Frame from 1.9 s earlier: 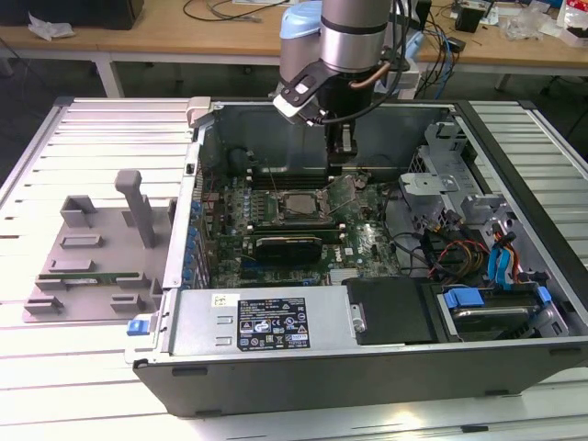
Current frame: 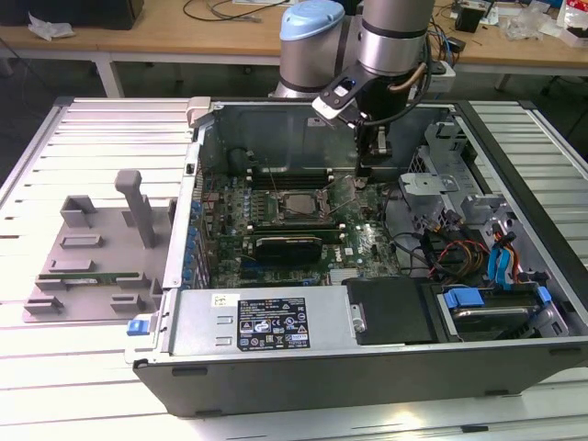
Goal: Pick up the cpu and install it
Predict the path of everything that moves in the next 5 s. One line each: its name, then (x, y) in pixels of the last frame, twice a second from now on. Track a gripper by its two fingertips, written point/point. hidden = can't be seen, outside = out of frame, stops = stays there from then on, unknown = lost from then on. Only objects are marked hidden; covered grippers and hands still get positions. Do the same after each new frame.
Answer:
gripper: (362, 176)/(362, 175) (362, 176)/(362, 176) (364, 180)/(364, 180) (368, 182)/(368, 181) (366, 186)/(366, 186) (366, 187)/(366, 187) (365, 189)/(364, 189) (364, 189)/(364, 189) (363, 188)/(363, 188) (360, 188)/(360, 188) (355, 188)/(355, 188)

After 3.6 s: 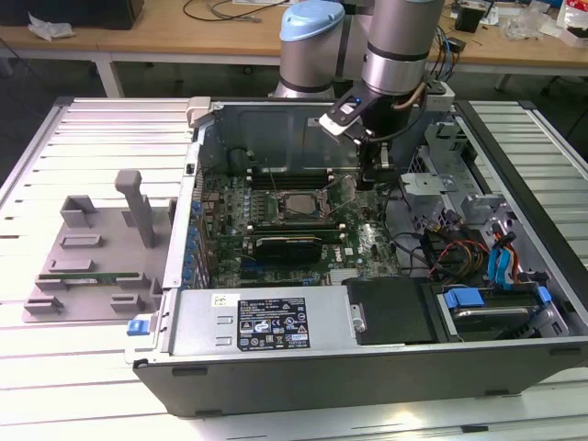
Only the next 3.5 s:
metal CPU socket lever: (342, 194) (341, 193) (340, 192) (337, 191) (332, 190) (327, 189) (323, 190) (319, 190)
gripper: (364, 189)/(364, 188) (363, 188)/(363, 188) (359, 188)/(359, 188) (354, 188)/(354, 188) (346, 188)/(346, 188) (338, 188)/(338, 188) (331, 188)/(331, 188) (323, 189)/(323, 188)

